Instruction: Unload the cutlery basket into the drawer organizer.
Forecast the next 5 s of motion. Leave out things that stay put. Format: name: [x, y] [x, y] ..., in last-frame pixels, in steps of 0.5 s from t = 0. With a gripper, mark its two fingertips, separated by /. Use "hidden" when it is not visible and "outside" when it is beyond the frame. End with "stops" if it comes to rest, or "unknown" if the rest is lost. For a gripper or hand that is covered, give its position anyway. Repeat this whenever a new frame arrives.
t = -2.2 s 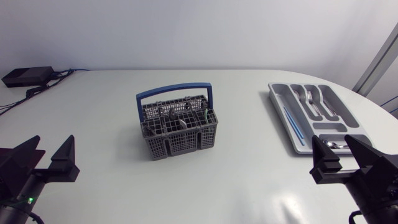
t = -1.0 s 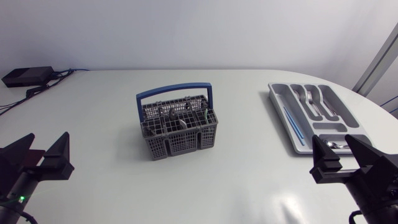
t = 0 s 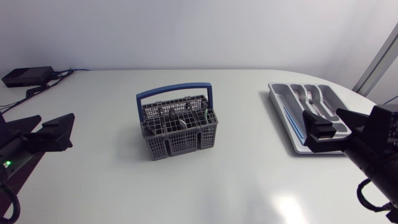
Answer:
robot's left gripper: [43, 121]/[79, 120] [64, 109]/[100, 111] [78, 106]/[115, 109] [100, 111]/[135, 114] [112, 116]/[146, 119] [120, 113]/[153, 115] [119, 102]/[150, 101] [118, 96]/[149, 93] [115, 95]/[145, 92] [115, 102]/[145, 100] [114, 108]/[145, 107]
robot's right gripper: [302, 114]/[337, 113] [286, 103]/[320, 101] [274, 93]/[306, 94] [258, 91]/[291, 91] [236, 94]/[268, 95] [224, 101]/[254, 101] [210, 98]/[239, 97] [201, 99]/[229, 98] [198, 105]/[226, 104] [195, 112]/[221, 111] [194, 114]/[216, 113]

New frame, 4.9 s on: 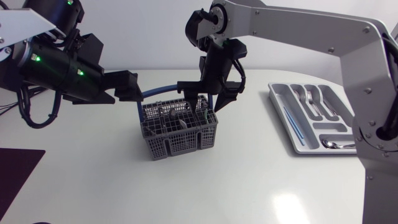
green plastic spoon: [205, 123] [205, 123] [205, 123] [206, 123] [206, 123] [207, 117] [207, 111] [210, 101] [226, 85] [287, 105] [336, 121]
robot's left gripper: [114, 106]/[145, 104] [119, 113]/[150, 113] [126, 113]/[156, 114] [130, 115]/[160, 117] [130, 117]/[160, 119] [132, 118]/[161, 120] [132, 119]/[161, 122] [132, 119]/[162, 122] [133, 119]/[162, 123] [141, 119]/[170, 124] [143, 119]/[172, 125]
robot's right gripper: [194, 113]/[217, 112] [199, 117]/[212, 117] [202, 118]/[210, 118] [205, 115]/[211, 116] [206, 116]/[207, 116] [206, 112]/[207, 112] [204, 104]/[205, 104] [209, 93]/[210, 93] [226, 74]/[227, 74] [286, 95]/[287, 95] [331, 114]/[332, 114]

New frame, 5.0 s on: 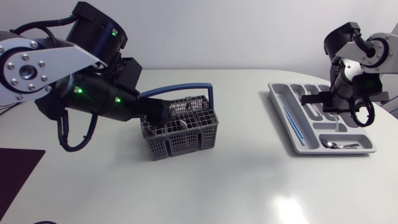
green plastic spoon: [336, 121] [343, 130] [341, 142] stops
robot's left gripper: [143, 119]/[172, 125] [143, 121]/[173, 127] [144, 123]/[173, 129] [140, 124]/[170, 131] [134, 126]/[165, 131] [133, 126]/[164, 130] [144, 126]/[175, 127] [161, 133]/[192, 126] [168, 135]/[196, 120] [174, 133]/[193, 120] [177, 129]/[189, 122]
robot's right gripper: [331, 114]/[332, 114] [350, 123]/[350, 123] [334, 134]/[349, 133] [293, 121]/[319, 119] [239, 113]/[263, 108] [220, 116]/[245, 110] [219, 121]/[244, 115] [230, 118]/[254, 114] [239, 120]/[263, 118] [243, 120]/[267, 119] [242, 119]/[266, 119]

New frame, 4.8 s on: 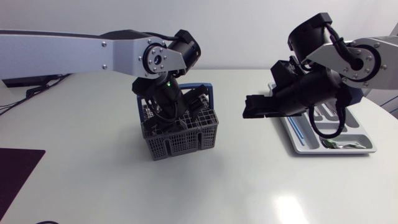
white plastic spoon: [183, 131] [183, 131] [183, 131] [184, 131] [184, 129] [183, 123] [181, 117] [183, 110] [200, 118] [212, 137] [214, 136]
robot's left gripper: [178, 133]/[194, 123] [180, 129]/[188, 124] [182, 129]/[188, 125] [183, 129]/[188, 126] [184, 127]/[184, 126] [182, 118]/[183, 118] [179, 110]/[180, 110] [178, 101]/[179, 101] [198, 109]/[199, 108] [208, 135]/[209, 135] [209, 127]/[210, 126]
robot's right gripper: [242, 118]/[266, 117] [242, 120]/[266, 120] [242, 121]/[266, 120] [242, 121]/[266, 120] [243, 123]/[266, 122] [243, 123]/[266, 122] [240, 124]/[264, 122] [239, 127]/[264, 125] [235, 133]/[259, 122] [220, 139]/[241, 119] [211, 153]/[228, 131]

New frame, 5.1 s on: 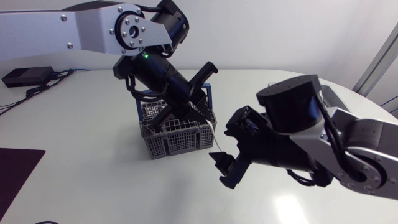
white plastic spoon: [214, 135] [215, 133] [217, 133] [217, 133] [217, 133] [220, 132] [222, 132] [222, 131] [222, 128] [230, 129] [261, 132]
robot's left gripper: [209, 127]/[210, 126] [211, 127]/[211, 126] [213, 127]/[214, 127] [213, 127]/[214, 127] [214, 127]/[214, 127] [214, 124]/[215, 123] [218, 124]/[218, 123] [217, 125]/[218, 125] [216, 127]/[224, 118] [197, 123]/[220, 103] [159, 126]/[189, 114]
robot's right gripper: [209, 156]/[226, 134] [211, 149]/[224, 132] [212, 142]/[221, 131] [216, 133]/[218, 131] [214, 139]/[219, 133] [212, 144]/[223, 131] [212, 141]/[222, 130] [216, 135]/[220, 131] [221, 130]/[221, 130] [227, 132]/[227, 132] [254, 133]/[254, 133]

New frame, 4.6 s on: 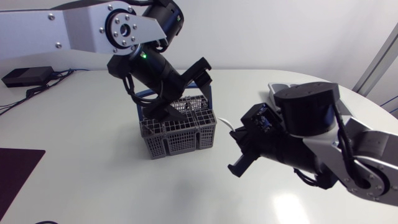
white plastic spoon: [233, 129] [268, 133] [304, 137] [335, 138] [347, 139] [346, 144] [347, 144] [348, 144] [348, 144] [348, 144] hidden
robot's left gripper: [188, 123]/[213, 104] [154, 123]/[185, 112] [138, 120]/[172, 113] [133, 125]/[167, 122] [126, 130]/[162, 130] [122, 131]/[157, 133] [121, 134]/[157, 130] [130, 140]/[164, 129] [130, 149]/[161, 130] [132, 154]/[159, 133] [138, 145]/[156, 129]
robot's right gripper: [230, 134]/[230, 134] [261, 134]/[261, 134] [295, 144]/[295, 144] [332, 144]/[332, 144] [346, 143]/[346, 143] [347, 151]/[345, 140] [347, 146]/[346, 126] [336, 142]/[338, 119] [313, 140]/[319, 116] [284, 154]/[293, 129] [264, 169]/[273, 142]

